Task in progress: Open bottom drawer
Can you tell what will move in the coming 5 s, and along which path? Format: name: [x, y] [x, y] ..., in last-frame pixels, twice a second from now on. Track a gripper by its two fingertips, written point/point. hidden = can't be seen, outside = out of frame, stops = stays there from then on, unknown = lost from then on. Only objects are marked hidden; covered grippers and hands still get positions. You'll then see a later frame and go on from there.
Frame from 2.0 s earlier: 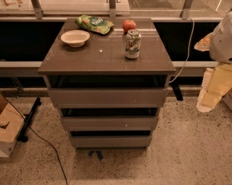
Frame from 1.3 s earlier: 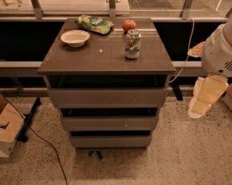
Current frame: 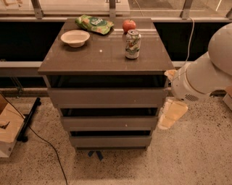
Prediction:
robot gripper: [165, 73]/[161, 127] [152, 84]/[148, 134] [144, 96]/[138, 141] [144, 97]/[136, 142] [142, 100]/[134, 143] [139, 105]/[131, 146] [138, 110]/[129, 148] [138, 116]/[129, 152] [138, 121]/[128, 154] [137, 124]/[127, 155] [137, 127]/[126, 157]

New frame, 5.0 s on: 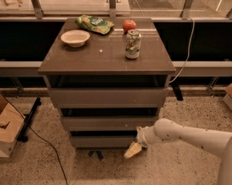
grey bottom drawer: [111, 141] [111, 141] [111, 141] [111, 141] [111, 141] [111, 141] [111, 141] [111, 141] [111, 141] [110, 143] [110, 146]
robot gripper: [137, 127]/[126, 157] [137, 132]/[125, 159] [137, 135]/[124, 159] [138, 135]/[124, 158] [139, 134]/[125, 155] [140, 133]/[126, 152] [139, 132]/[126, 149] [138, 133]/[125, 148] [134, 135]/[125, 145] [131, 139]/[128, 144] [131, 143]/[129, 146]

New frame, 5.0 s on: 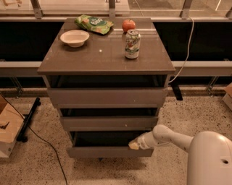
grey bottom drawer: [110, 146] [110, 146] [110, 146] [110, 146] [110, 146] [110, 146] [110, 147] [110, 149] [110, 151] [110, 153] [110, 156]
robot gripper: [131, 143]/[129, 146] [131, 145]/[128, 150] [131, 144]/[124, 156] [134, 140]/[124, 158] [135, 139]/[124, 158] [134, 143]/[124, 160] [133, 148]/[125, 161] [132, 153]/[126, 162] [131, 157]/[127, 164] [133, 159]/[126, 171] [135, 160]/[124, 178]

